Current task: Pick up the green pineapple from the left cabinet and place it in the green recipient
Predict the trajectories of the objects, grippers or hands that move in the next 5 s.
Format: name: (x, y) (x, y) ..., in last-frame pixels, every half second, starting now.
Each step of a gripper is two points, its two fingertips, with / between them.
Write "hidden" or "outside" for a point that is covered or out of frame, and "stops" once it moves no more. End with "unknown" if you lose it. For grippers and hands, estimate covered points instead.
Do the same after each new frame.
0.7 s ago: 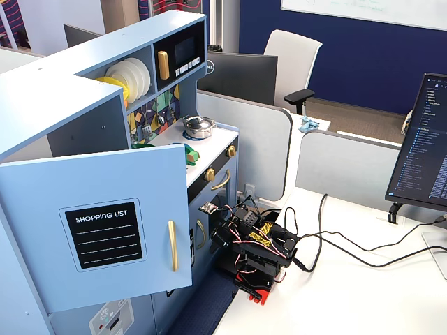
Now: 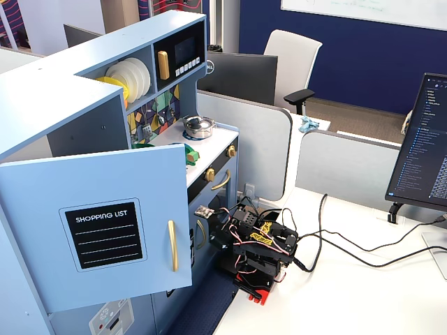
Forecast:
black robot gripper: (211, 254)/(208, 256) (179, 233)/(178, 241) (160, 222)/(163, 239) (146, 222)/(153, 244) (132, 224)/(140, 244) (127, 223)/(134, 240) (128, 221)/(132, 234) (142, 201)/(143, 211) (166, 158)/(159, 168) (165, 137)/(153, 146) (156, 134)/(142, 145)

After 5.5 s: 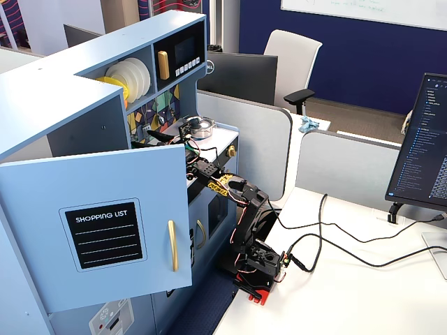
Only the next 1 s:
black robot gripper: (147, 131)/(131, 143) (170, 185)/(163, 192) (193, 238)/(194, 241)

